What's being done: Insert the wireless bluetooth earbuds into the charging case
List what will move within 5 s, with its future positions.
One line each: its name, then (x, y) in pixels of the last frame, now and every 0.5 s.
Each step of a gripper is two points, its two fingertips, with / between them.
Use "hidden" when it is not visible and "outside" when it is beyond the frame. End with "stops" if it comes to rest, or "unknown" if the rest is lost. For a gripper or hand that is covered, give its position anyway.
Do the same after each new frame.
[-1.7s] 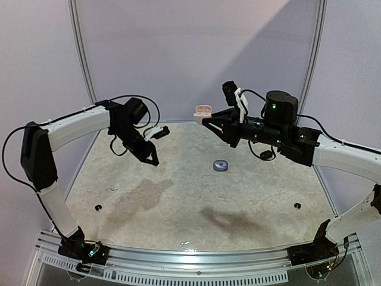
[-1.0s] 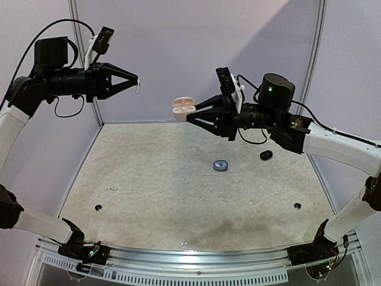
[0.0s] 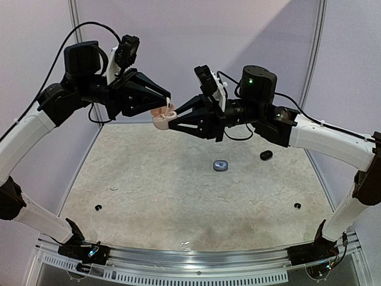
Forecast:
white earbud: (168, 104) (167, 110) (166, 115) (165, 112) (165, 112) (167, 110) (168, 107) (168, 107) (169, 107) (169, 106) (170, 103)
robot's left gripper: (168, 96)/(165, 100) (158, 100)/(155, 105) (166, 108)/(164, 114) (165, 105)/(163, 111) (164, 103)/(163, 109) (167, 106)/(165, 112) (167, 100)/(165, 105) (169, 99)/(167, 105) (168, 101)/(167, 108) (168, 101)/(167, 108) (169, 97)/(168, 103)

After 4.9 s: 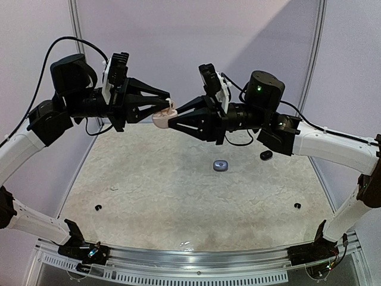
pink charging case: (164, 115) (164, 116) (164, 116) (164, 117) (164, 118) (165, 121) (166, 122) (168, 126) (169, 131) (169, 133) (168, 137)
white earbud: (170, 103) (169, 104) (168, 105) (167, 106) (167, 107) (165, 111) (165, 113) (165, 118) (167, 124) (169, 126) (168, 130)
robot's left gripper: (169, 98)/(168, 104) (168, 98)/(167, 104) (167, 100)/(167, 107) (166, 101)/(166, 109) (166, 102)/(166, 109) (164, 106)/(163, 113) (164, 108)/(162, 115) (164, 112)/(161, 120) (167, 118)/(164, 125) (169, 120)/(166, 127) (168, 123)/(166, 131)
robot's right gripper: (169, 122)/(168, 117) (169, 122)/(168, 116) (169, 123)/(168, 118) (169, 124)/(168, 119) (169, 124)/(169, 119) (171, 127)/(169, 122) (176, 130)/(173, 124) (176, 134)/(173, 128) (177, 139)/(174, 132) (178, 140)/(175, 133) (177, 143)/(173, 137)

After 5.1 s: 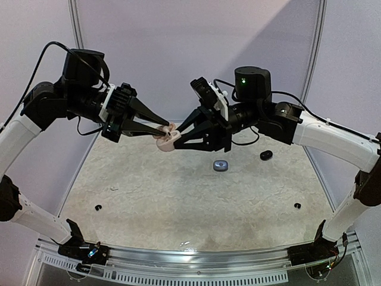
pink charging case: (167, 138) (165, 138) (165, 131) (169, 117) (174, 103) (180, 105) (186, 107) (186, 108) (188, 109) (192, 113) (197, 116)
white earbud: (167, 131) (170, 135) (170, 129) (174, 115) (177, 102) (184, 104) (189, 105) (189, 106) (191, 107) (195, 111) (200, 115)
white earbud: (114, 189) (114, 189) (114, 189) (114, 189) (114, 189) (114, 189) (114, 189) (114, 189) (118, 189) (136, 192) (153, 194)
robot's left gripper: (168, 126)/(165, 134) (168, 127)/(162, 142) (169, 121)/(160, 146) (162, 100)/(154, 136) (122, 94)/(133, 113) (100, 166)/(113, 168) (105, 187)/(117, 185) (108, 187)/(114, 186) (110, 189)/(114, 188) (114, 188)/(117, 188) (145, 189)/(148, 190)
robot's right gripper: (175, 145)/(171, 139) (173, 147)/(169, 141) (170, 143)/(167, 137) (171, 119)/(171, 114) (176, 108)/(178, 104) (182, 112)/(184, 107) (188, 114)/(190, 110) (188, 114)/(190, 111) (187, 115)/(190, 111) (188, 115)/(190, 111) (194, 124)/(197, 121)

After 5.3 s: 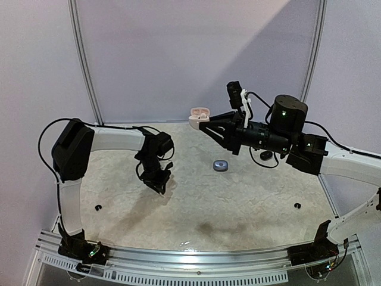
pink charging case: (199, 119) (199, 108) (171, 99) (142, 105) (134, 111) (133, 110) (132, 109) (132, 110) (133, 110) (134, 112) (126, 108)
white earbud: (202, 117) (202, 106) (175, 97) (147, 104) (139, 109) (138, 108) (137, 107) (137, 108) (138, 109) (138, 110) (130, 106)
robot's left gripper: (160, 192)/(164, 193) (162, 177)/(174, 179) (123, 126)/(126, 137) (135, 121)/(131, 135) (134, 121)/(131, 129) (135, 117)/(132, 128) (135, 117)/(134, 123) (135, 117)/(134, 122) (136, 116)/(134, 123) (137, 119)/(136, 125) (129, 112)/(129, 117)
robot's right gripper: (200, 126)/(203, 122) (204, 123)/(206, 120) (178, 95)/(180, 90) (144, 119)/(143, 113) (138, 120)/(137, 114) (137, 119)/(137, 113) (137, 119)/(137, 113) (136, 119)/(137, 113) (137, 120)/(137, 114) (139, 122)/(139, 116) (139, 130)/(146, 112)

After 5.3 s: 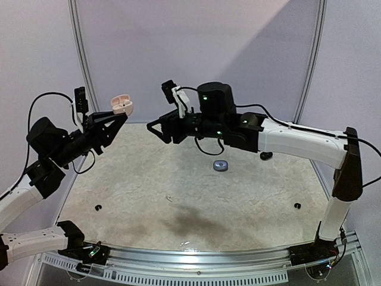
pink charging case: (122, 105) (120, 112) (121, 113) (122, 114) (123, 114) (123, 114) (123, 114) (124, 115) (124, 115) (125, 116) (127, 118)
white earbud: (126, 103) (124, 110) (125, 110) (126, 111) (127, 112) (127, 112) (127, 112) (127, 113) (128, 113) (129, 113) (131, 115)
robot's left gripper: (124, 112)/(126, 115) (122, 118)/(124, 121) (123, 120)/(125, 122) (124, 120)/(126, 122) (124, 121)/(127, 123) (124, 121)/(127, 123) (125, 121)/(127, 123) (125, 121)/(127, 123) (126, 121)/(128, 124) (126, 122)/(128, 124) (128, 124)/(130, 126)
robot's right gripper: (149, 127)/(160, 120) (159, 190)/(173, 185) (162, 201)/(170, 197) (166, 199)/(169, 197) (173, 199)/(180, 193) (174, 201)/(180, 194) (170, 201)/(174, 195) (167, 202)/(172, 194) (167, 202)/(170, 197) (169, 201)/(171, 198) (167, 198)/(168, 196)

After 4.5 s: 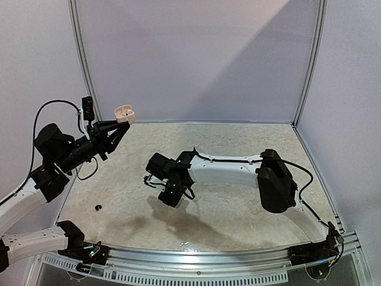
pink charging case: (124, 116) (126, 117) (136, 124) (142, 129) (143, 130) (145, 132) (147, 135) (148, 137) (148, 138) (150, 143) (151, 144)
white earbud: (129, 113) (130, 115) (140, 123) (146, 128) hidden hidden hidden hidden hidden hidden hidden
white earbud: hidden hidden hidden (134, 119) (134, 128) (138, 130) hidden hidden hidden hidden hidden
robot's left gripper: (126, 121)/(128, 124) (127, 123)/(130, 126) (140, 135)/(140, 140) (144, 132)/(144, 139) (145, 133)/(144, 140) (146, 134)/(145, 141) (147, 137)/(146, 145) (148, 141)/(147, 148) (149, 142)/(147, 148) (149, 147)/(148, 154) (150, 148)/(149, 155)
robot's right gripper: (169, 201)/(171, 197) (167, 199)/(169, 197) (153, 122)/(154, 120) (128, 121)/(128, 119) (133, 126)/(134, 124) (137, 128)/(137, 126) (140, 133)/(140, 131) (141, 136)/(142, 134) (141, 135)/(142, 133) (145, 142)/(145, 140) (146, 142)/(147, 139)

